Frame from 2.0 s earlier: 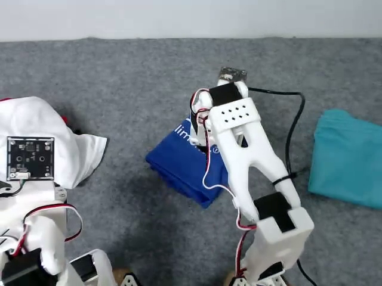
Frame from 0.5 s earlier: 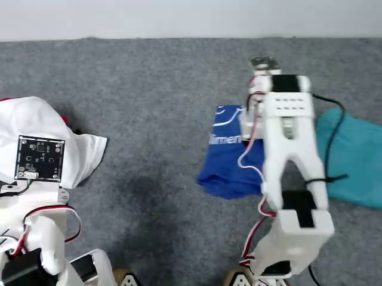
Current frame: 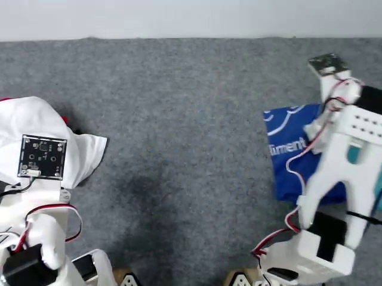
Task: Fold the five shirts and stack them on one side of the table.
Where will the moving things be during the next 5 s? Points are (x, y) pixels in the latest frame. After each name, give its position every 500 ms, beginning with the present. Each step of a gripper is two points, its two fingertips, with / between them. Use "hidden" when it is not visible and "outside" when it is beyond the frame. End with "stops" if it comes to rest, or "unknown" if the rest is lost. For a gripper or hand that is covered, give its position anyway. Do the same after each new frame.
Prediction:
blue folded shirt: (309, 152) (343, 142) (346, 148) (346, 149) (350, 153) stops
white printed shirt: (43, 144) (43, 144) (43, 144) (43, 144) (43, 144) (43, 144) (43, 144) (43, 144) (43, 144) (68, 143) (146, 153)
left gripper: (44, 177)/(36, 177) (44, 177)/(36, 177) (44, 177)/(36, 177) (44, 177)/(36, 177) (45, 177)/(36, 177) (48, 177)/(38, 176) (64, 162)/(41, 162) (67, 159)/(51, 159) (69, 156)/(61, 155) (95, 131)/(90, 130) (164, 135)/(160, 132)
right gripper: (328, 133)/(333, 131) (366, 126)/(371, 124) (374, 135)/(379, 133) (371, 148)/(381, 144) (376, 166)/(381, 163) (363, 147)/(378, 141) (324, 159)/(340, 155) (317, 162)/(333, 159) (310, 166)/(326, 162) (313, 162)/(328, 158) (313, 161)/(327, 157)

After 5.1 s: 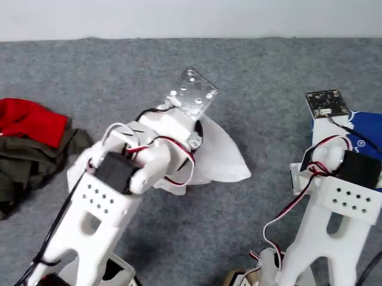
white printed shirt: (164, 156) (178, 178) (173, 177) (172, 176) (171, 175) (165, 168) (162, 166) (160, 171) (160, 168) (167, 155) (163, 152)
left gripper: (180, 137)/(176, 134) (186, 163)/(164, 150) (129, 182)/(105, 172) (119, 195)/(95, 186) (114, 190)/(98, 182) (95, 138)/(88, 135) (86, 126)/(81, 123) (86, 142)/(81, 140) (86, 147)/(81, 144) (92, 156)/(87, 154) (87, 159)/(82, 157)
right gripper: (313, 161)/(327, 157) (313, 161)/(327, 157) (271, 169)/(284, 162) (261, 171)/(274, 164) (260, 172)/(273, 164) (260, 172)/(273, 164) (241, 176)/(256, 167) (222, 191)/(231, 184) (223, 167)/(228, 163) (223, 118)/(226, 113) (198, 135)/(204, 127)

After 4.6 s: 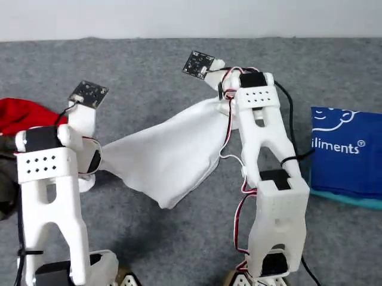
white printed shirt: (168, 153) (161, 152) (154, 152) (151, 151) (150, 150) (152, 152) (157, 155) (160, 157) (161, 157) (162, 155) (165, 151)
left gripper: (93, 159)/(88, 156) (85, 159)/(80, 158) (77, 160)/(72, 159) (72, 161)/(67, 160) (68, 162)/(64, 161) (75, 165)/(64, 162) (89, 169)/(67, 163) (99, 176)/(73, 168) (106, 187)/(82, 177) (107, 170)/(88, 160) (112, 152)/(93, 141)
right gripper: (222, 107)/(226, 102) (192, 142)/(199, 134) (161, 176)/(172, 165) (147, 194)/(156, 184) (143, 201)/(148, 195) (162, 189)/(166, 184) (196, 164)/(201, 160) (220, 149)/(224, 145) (226, 148)/(230, 144) (229, 147)/(234, 143) (232, 145)/(236, 142)

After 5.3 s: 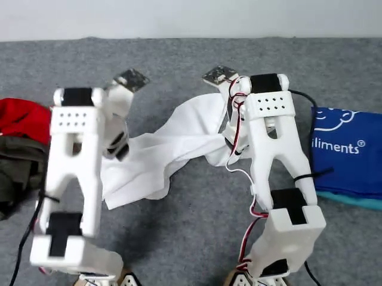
white printed shirt: (168, 151) (169, 152) (169, 152) (169, 152) (170, 149) (152, 135) (141, 114) (151, 130) (165, 154) (174, 161) (176, 148)
left gripper: (122, 160)/(100, 147) (124, 178)/(103, 164) (126, 195)/(105, 182) (126, 208)/(108, 197) (117, 191)/(112, 187) (85, 121)/(80, 117) (33, 48)/(26, 47) outside outside (104, 72)/(99, 69) (114, 49)/(109, 45)
right gripper: (232, 145)/(236, 142) (233, 146)/(238, 142) (235, 146)/(240, 143) (237, 146)/(241, 143) (239, 139)/(244, 136) (251, 111)/(256, 107) (267, 77)/(273, 74) (309, 77)/(316, 73) (304, 96)/(309, 91) (264, 101)/(268, 98) (258, 80)/(262, 76)

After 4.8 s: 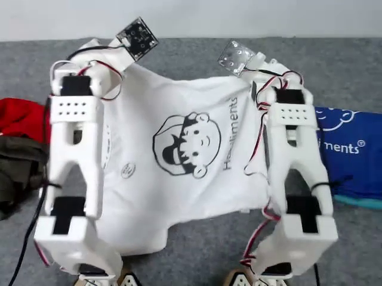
white printed shirt: (175, 151) (178, 142) (179, 143) (179, 159) (180, 169) (180, 175) stops
left gripper: (113, 56)/(109, 52) (115, 38)/(110, 35) (115, 52)/(111, 48) (124, 91)/(122, 86) (130, 158)/(128, 154) (135, 202)/(133, 197) (137, 208)/(136, 203) (135, 212)/(131, 201) (130, 212)/(123, 193) (111, 172)/(96, 157) (120, 154)/(100, 147)
right gripper: (258, 83)/(261, 80) (259, 74)/(263, 69) (254, 80)/(258, 75) (254, 104)/(258, 99) (257, 130)/(260, 126) (259, 151)/(263, 145) (261, 161)/(267, 152) (262, 162)/(269, 151) (264, 160)/(273, 146) (265, 139)/(276, 127) (262, 130)/(277, 122)

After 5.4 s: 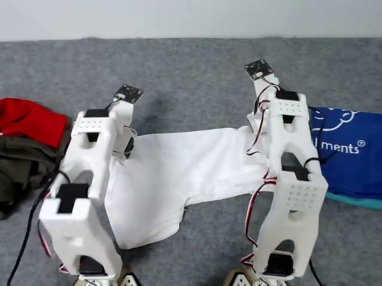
white printed shirt: (180, 176) (181, 176) (181, 176) (181, 176) (181, 176) (181, 176) (181, 177) (181, 177) (182, 176) (188, 168) (189, 169)
left gripper: (125, 157)/(107, 149) (121, 154)/(107, 147) (105, 152)/(90, 146) (84, 151)/(66, 147) (56, 159)/(38, 157) (30, 170)/(13, 170) (26, 173)/(9, 173) (22, 175)/(6, 176) (19, 177)/(4, 179) stops
right gripper: (260, 136)/(275, 129) (274, 135)/(288, 129) (269, 150)/(281, 140) (264, 168)/(273, 154) (266, 176)/(276, 163) (228, 175)/(239, 164) (192, 200)/(200, 190) (156, 225)/(161, 217) (128, 235)/(131, 228) (132, 182)/(135, 177) (145, 164)/(151, 155)

